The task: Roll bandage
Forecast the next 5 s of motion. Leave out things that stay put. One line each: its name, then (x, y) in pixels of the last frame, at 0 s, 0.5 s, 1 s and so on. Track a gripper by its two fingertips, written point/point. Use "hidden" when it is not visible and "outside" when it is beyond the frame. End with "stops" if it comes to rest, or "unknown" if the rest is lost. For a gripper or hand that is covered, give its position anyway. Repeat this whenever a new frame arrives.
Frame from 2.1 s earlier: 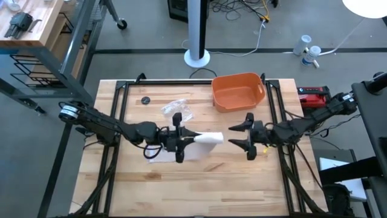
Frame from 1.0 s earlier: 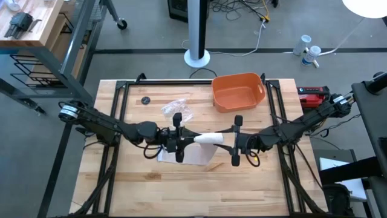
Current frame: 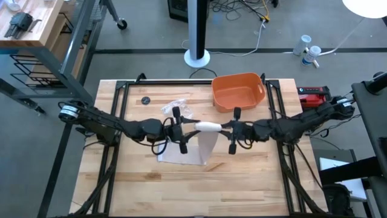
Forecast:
robot's left gripper: (200, 121)/(202, 130) (200, 115)/(202, 122) (196, 111)/(198, 118) (187, 115)/(188, 123) (195, 120)/(196, 129) (196, 128)/(195, 137) (199, 131)/(199, 131) stops
robot's right gripper: (214, 129)/(214, 128) (216, 120)/(216, 119) (216, 126)/(216, 124) (219, 128)/(219, 127) (214, 131)/(214, 129) (214, 131)/(214, 130) (212, 131)/(213, 128) (220, 137)/(220, 126) (219, 135)/(219, 122) (213, 135)/(214, 122) (212, 132)/(212, 125)

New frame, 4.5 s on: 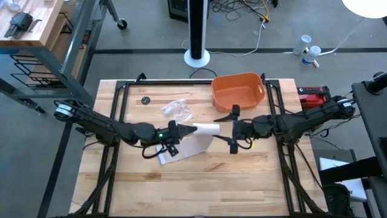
robot's left gripper: (197, 130)/(197, 130) (197, 130)/(197, 130) (195, 124)/(196, 127) (191, 114)/(193, 119) (189, 110)/(192, 114) (191, 120)/(191, 125) (194, 125)/(194, 132) (197, 122)/(198, 131) (204, 126)/(204, 133) (203, 128)/(203, 129) (203, 130)/(203, 131)
robot's right gripper: (213, 135)/(214, 122) (212, 132)/(212, 125) (212, 129)/(212, 126) (215, 125)/(216, 122) (212, 129)/(212, 127) (218, 130)/(219, 128) (215, 131)/(216, 129) (215, 132)/(216, 129) (215, 131)/(216, 129) (217, 132)/(220, 124) (227, 130)/(228, 120)

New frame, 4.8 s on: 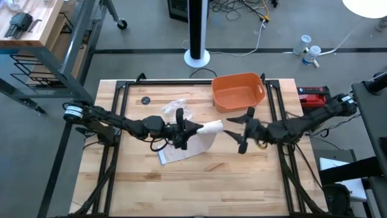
white bandage: (193, 142) (194, 143) (194, 144) (195, 145) (198, 146) (201, 147) stops
robot's left gripper: (203, 128)/(203, 129) (203, 135)/(203, 136) (203, 136)/(203, 137) (202, 134)/(203, 137) (199, 123)/(201, 129) (197, 119)/(199, 126) (199, 126)/(200, 137) (201, 130)/(201, 141) (202, 125)/(202, 133) (201, 133)/(201, 134) (200, 138)/(200, 139)
robot's right gripper: (224, 130)/(226, 120) (225, 133)/(225, 124) (217, 141)/(216, 129) (211, 139)/(211, 136) (211, 133)/(211, 130) (220, 127)/(219, 125) (219, 140)/(218, 137) (215, 135)/(215, 132) (211, 134)/(211, 131) (211, 136)/(210, 129) (212, 139)/(211, 130)

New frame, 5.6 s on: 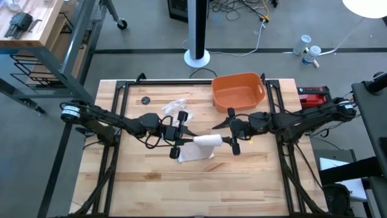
robot's left gripper: (200, 139)/(200, 140) (200, 137)/(200, 138) (200, 138)/(200, 139) (200, 137)/(200, 138) (200, 138)/(200, 139) (199, 143)/(198, 144) (200, 132)/(200, 138) (200, 129)/(200, 138) (198, 122)/(198, 131) (201, 122)/(200, 128) (204, 126)/(203, 133)
robot's right gripper: (213, 138)/(212, 129) (216, 138)/(215, 129) (226, 133)/(226, 125) (220, 141)/(219, 131) (213, 149)/(211, 134) (211, 145)/(210, 139) (211, 141)/(211, 138) (216, 134)/(217, 132) (221, 131)/(221, 129) (219, 131)/(219, 130) (217, 133)/(218, 131)

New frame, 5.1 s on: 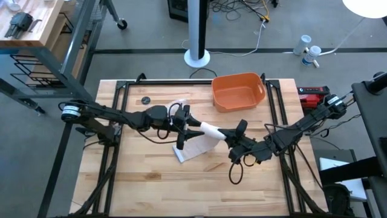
white bandage: (201, 141) (202, 141) (202, 140) (202, 138) (200, 135) (197, 133) (196, 133) (196, 135) (196, 133) (197, 133) (200, 133)
robot's left gripper: (205, 127)/(204, 133) (208, 131)/(208, 132) (208, 130)/(208, 131) (207, 127)/(207, 128) (206, 119)/(206, 120) (201, 119)/(202, 120) (196, 123)/(196, 124) (196, 124)/(196, 124) (196, 123)/(196, 125) (192, 116)/(194, 120) (190, 112)/(193, 118)
robot's right gripper: (217, 132)/(218, 131) (217, 132)/(218, 130) (217, 133)/(218, 130) (216, 134)/(221, 125) (216, 133)/(222, 122) (220, 132)/(226, 122) (215, 133)/(217, 122) (210, 135)/(211, 123) (203, 128)/(204, 126) (211, 125)/(211, 123) (215, 123)/(216, 120)

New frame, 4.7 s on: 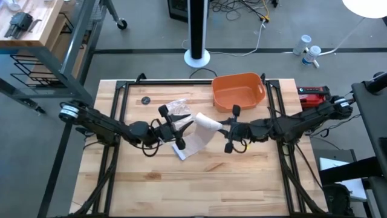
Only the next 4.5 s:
white bandage: (198, 133) (201, 133) (203, 137) (205, 138) (206, 137) (206, 136) (204, 133) (199, 131) stops
robot's left gripper: (191, 115)/(194, 120) (194, 117)/(195, 121) (199, 127)/(198, 133) (205, 126)/(204, 133) (208, 125)/(208, 126) (208, 128)/(208, 129) (202, 125)/(202, 125) (195, 126)/(195, 126) stops
robot's right gripper: (211, 127)/(212, 124) (217, 124)/(217, 122) (218, 133)/(219, 131) (218, 134)/(219, 132) (218, 137)/(220, 129) (218, 138)/(222, 125) (221, 131)/(227, 120) (220, 135)/(224, 124) (216, 135)/(219, 122) (214, 133)/(215, 120)

